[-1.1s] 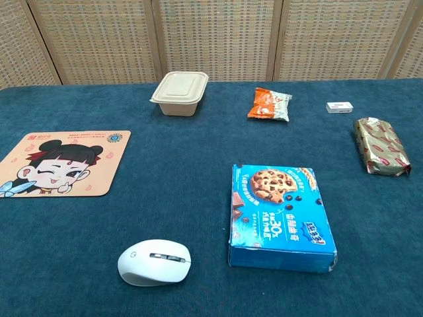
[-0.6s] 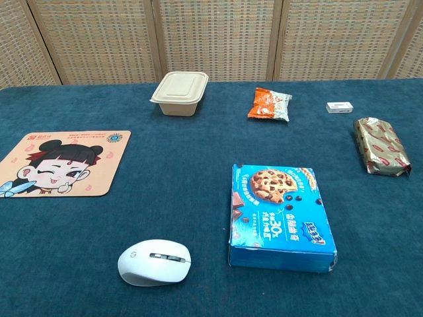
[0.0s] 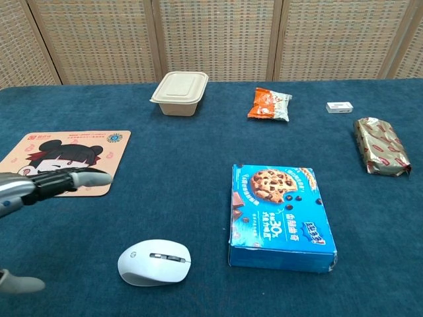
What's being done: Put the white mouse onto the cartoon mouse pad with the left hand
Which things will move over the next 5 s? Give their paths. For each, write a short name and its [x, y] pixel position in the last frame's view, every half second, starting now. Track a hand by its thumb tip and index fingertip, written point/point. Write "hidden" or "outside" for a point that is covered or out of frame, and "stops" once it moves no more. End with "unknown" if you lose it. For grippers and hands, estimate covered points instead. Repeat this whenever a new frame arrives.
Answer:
white computer mouse: [155, 263] [155, 263] [154, 260] [126, 221] [58, 142] [24, 139] [26, 143] [48, 151] [58, 154] stops
left five-fingered robot hand: [43, 285]/[111, 179] [111, 289]/[167, 211] [143, 288]/[182, 232] [124, 244]/[145, 200] [64, 154]/[71, 124] [40, 143]/[32, 127] [44, 145]/[30, 133] [62, 152]/[47, 141] [73, 142]/[50, 124] [64, 116]/[35, 91] [17, 73]/[0, 52]

